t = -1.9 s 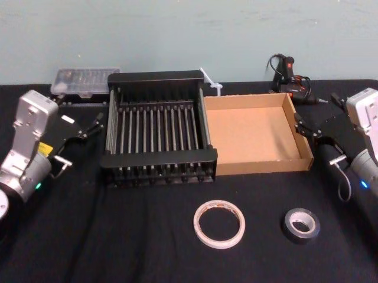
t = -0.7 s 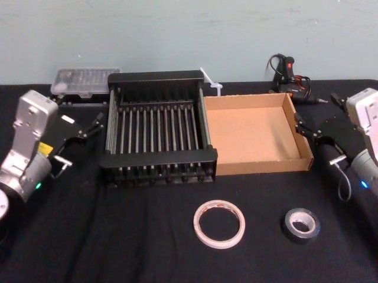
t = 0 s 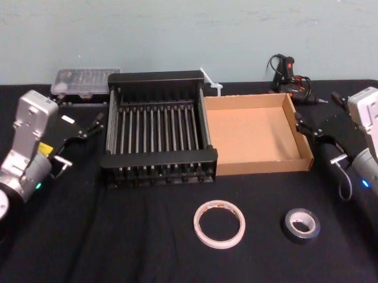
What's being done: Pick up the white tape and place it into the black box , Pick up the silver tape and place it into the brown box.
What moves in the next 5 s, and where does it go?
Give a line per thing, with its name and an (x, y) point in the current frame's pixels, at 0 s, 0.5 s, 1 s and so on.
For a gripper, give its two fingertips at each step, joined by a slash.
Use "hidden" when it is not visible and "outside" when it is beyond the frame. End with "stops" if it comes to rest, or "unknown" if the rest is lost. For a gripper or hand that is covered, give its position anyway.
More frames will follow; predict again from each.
robot's right gripper: (303, 113)/(337, 96) (306, 112)/(341, 94) (310, 128)/(344, 109) (310, 158)/(342, 138) (310, 182)/(339, 162) (311, 203)/(338, 183) (307, 215)/(333, 195) (303, 216)/(329, 197) (302, 217)/(328, 198) stops

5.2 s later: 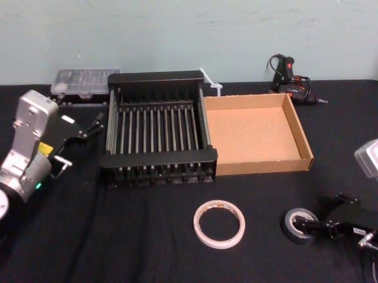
silver tape roll: (302, 226) (301, 225) (304, 220) (305, 220) (303, 209) (298, 172) (287, 144) (278, 135) (274, 139) (272, 147) (272, 147)
robot's right gripper: (301, 219)/(327, 201) (304, 217)/(324, 202) (311, 212)/(318, 207) (313, 211)/(318, 208) (311, 202)/(316, 199) (305, 161)/(310, 158) (293, 134)/(298, 132) (283, 127)/(288, 125) (283, 126)/(288, 124) (277, 128)/(292, 122) (271, 131)/(298, 120)

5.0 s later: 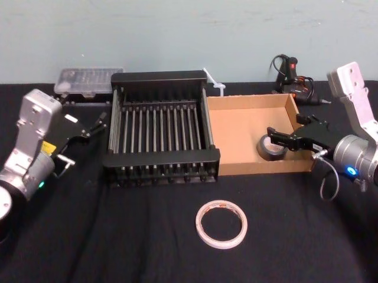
robot's right gripper: (271, 131)/(298, 120) (267, 133)/(295, 120) (252, 160)/(278, 141) (238, 195)/(260, 170) (231, 208)/(252, 183) (226, 213)/(246, 188) (223, 215)/(244, 191) (222, 216)/(242, 191) (221, 218)/(241, 193) stops

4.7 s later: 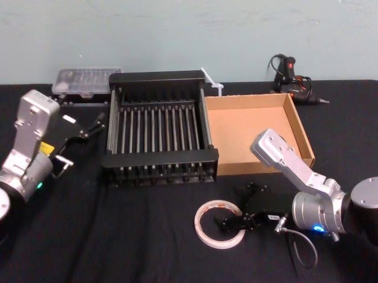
white tape roll: (220, 224) (220, 224) (221, 225) (222, 225) (223, 226) (239, 211) (255, 197) (258, 179) (239, 158) (221, 136) (202, 119)
robot's right gripper: (221, 218)/(241, 193) (223, 215)/(238, 195) (228, 209)/(234, 201) (231, 206)/(234, 203) (231, 206)/(234, 203) (239, 202)/(241, 199) (266, 186)/(269, 183) (279, 155)/(282, 153) (267, 124)/(270, 122) (240, 112)/(243, 110) (216, 104)/(219, 102)

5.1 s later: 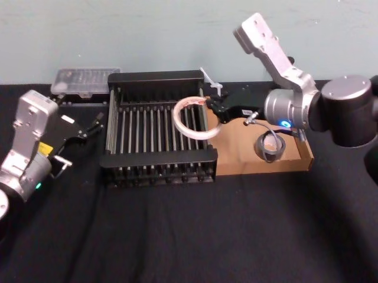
white tape roll: (198, 118) (184, 113) (185, 115) (172, 140) stops
robot's right gripper: (212, 102)/(215, 100) (200, 97)/(203, 95) (200, 98)/(204, 95) (194, 103)/(208, 92) (189, 107)/(214, 88) (205, 93)/(232, 75) (246, 94)/(277, 76) (265, 116)/(298, 100) (268, 118)/(302, 103) stops

